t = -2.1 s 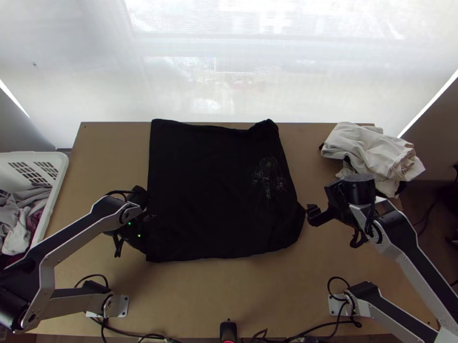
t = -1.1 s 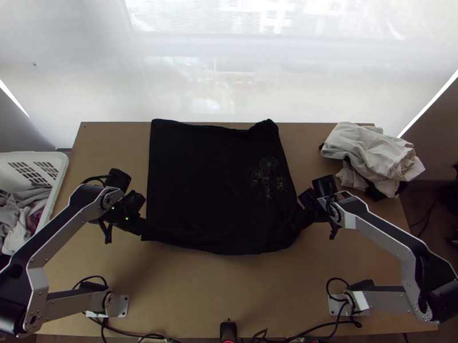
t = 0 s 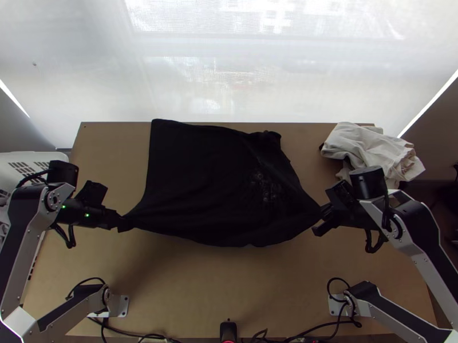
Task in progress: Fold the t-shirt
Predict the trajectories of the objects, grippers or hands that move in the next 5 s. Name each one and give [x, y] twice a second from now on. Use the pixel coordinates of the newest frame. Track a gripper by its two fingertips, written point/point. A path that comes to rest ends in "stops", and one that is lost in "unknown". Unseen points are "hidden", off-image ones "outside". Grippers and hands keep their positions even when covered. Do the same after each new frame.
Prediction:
black t-shirt: [219, 189] [218, 185] [215, 180] [211, 176] [210, 175] [210, 175] [210, 175] [211, 174] [214, 177] [216, 184] [218, 189]
robot's left gripper: [125, 224]/[125, 224] [119, 208]/[119, 208] [113, 176]/[113, 176] [127, 175]/[127, 175] [132, 180]/[132, 180] [133, 185]/[133, 185] [132, 186]/[132, 186] [129, 188]/[129, 188] [112, 197]/[112, 197] [103, 209]/[103, 209] [102, 200]/[102, 200]
robot's right gripper: [314, 211]/[314, 211] [312, 187]/[312, 187] [285, 157]/[285, 157] [274, 167]/[295, 160] [279, 201]/[300, 188] [258, 232]/[275, 215] [243, 230]/[258, 214] [262, 209]/[262, 208] [292, 203]/[292, 203] [310, 226]/[310, 226] [313, 233]/[313, 233]

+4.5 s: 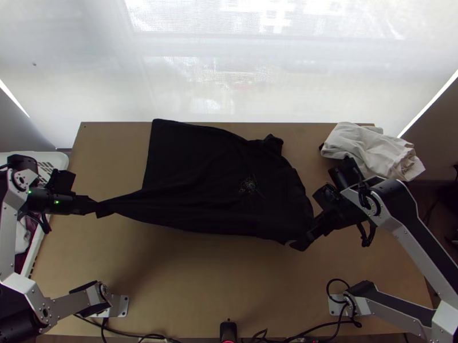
black t-shirt: [216, 184] [218, 189] [219, 194] [225, 203] [225, 206] stops
robot's left gripper: [103, 209]/[103, 209] [102, 200]/[102, 200] [131, 229]/[131, 229] [138, 272]/[138, 272] [122, 269]/[122, 269] [126, 256]/[132, 262] [121, 194]/[136, 200] [127, 136]/[144, 137] [141, 136]/[157, 137] [151, 137]/[161, 138] [159, 142]/[159, 142]
robot's right gripper: [310, 226]/[310, 226] [313, 233]/[313, 233] [310, 253]/[310, 253] [315, 279]/[315, 279] [317, 286]/[317, 286] [307, 290]/[313, 266] [301, 244]/[314, 224] [283, 210]/[300, 193] [272, 204]/[291, 189] [272, 192]/[291, 179] [274, 148]/[294, 140]

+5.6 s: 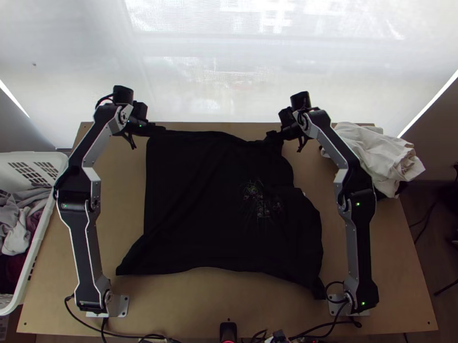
robot's right gripper: [266, 140]/[282, 134] [277, 133]/[277, 133] [269, 158]/[269, 158] [261, 172]/[278, 163] [252, 146]/[271, 138] [258, 150]/[276, 142] [283, 159]/[302, 154] [268, 146]/[287, 137] [253, 155]/[269, 146] [262, 152]/[266, 150] [270, 138]/[270, 138]

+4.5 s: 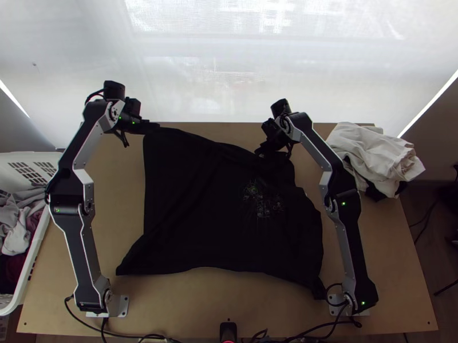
black t-shirt: [223, 209] [222, 208] [219, 203] [215, 195] [212, 185] [211, 181] [212, 187] [211, 197] [211, 200] [212, 204] [212, 207]
robot's left gripper: [152, 131]/[152, 131] [150, 128]/[150, 128] [139, 115]/[139, 115] [130, 104]/[130, 104] [129, 100]/[129, 100] [132, 98]/[132, 98] [125, 113]/[125, 113] [122, 132]/[122, 132] [116, 144]/[116, 144] [116, 155]/[116, 155] [121, 172]/[121, 172]
robot's right gripper: [262, 152]/[266, 150] [270, 138]/[270, 138] [288, 108]/[288, 108] [303, 92]/[303, 92] [308, 85]/[308, 84] [311, 83]/[312, 83] [312, 100]/[312, 100] [312, 128]/[312, 128] [309, 150]/[309, 150] [307, 169]/[308, 169] [306, 187]/[306, 187]

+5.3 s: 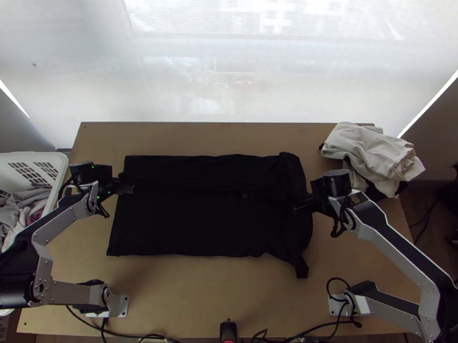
black t-shirt: [212, 207] [212, 207] [212, 207] [212, 207] [212, 207] [212, 206] [212, 206] [212, 205] [212, 200] [212, 189] [212, 182]
robot's left gripper: [121, 179]/[122, 179] [116, 200]/[131, 202] [109, 232]/[124, 236] [108, 248]/[118, 251] [115, 252]/[115, 252] [116, 249]/[116, 249] [116, 248]/[116, 248] [115, 244]/[115, 244] [110, 226]/[110, 226] [108, 203]/[108, 203] [105, 176]/[105, 176]
robot's right gripper: [303, 196]/[305, 195] [298, 203]/[322, 194] [305, 208]/[331, 198] [306, 211]/[332, 201] [294, 249]/[314, 232] [296, 274]/[311, 256] [294, 274]/[301, 265] [297, 259]/[298, 259] [303, 232]/[303, 232] [302, 200]/[302, 200] [297, 171]/[297, 171]

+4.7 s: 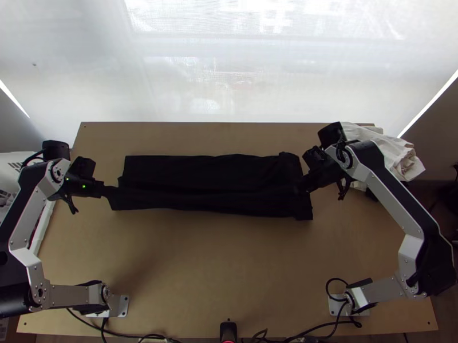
black t-shirt: [212, 185] [213, 180] [213, 176] stops
robot's left gripper: [107, 193]/[107, 193] [106, 167]/[106, 167] [113, 157]/[113, 157] [118, 155]/[118, 155] [117, 157]/[135, 157] [111, 168]/[132, 168] [109, 171]/[130, 171] [115, 172]/[135, 173] [113, 156]/[134, 158] [111, 163]/[132, 164] [115, 180]/[135, 181]
robot's right gripper: [300, 188]/[300, 188] [295, 163]/[295, 163] [292, 149]/[292, 149] [293, 146]/[293, 146] [285, 159]/[303, 155] [275, 150]/[297, 144] [264, 164]/[285, 156] [262, 171]/[283, 162] [263, 172]/[284, 163] [263, 172]/[284, 164] [259, 175]/[280, 165]

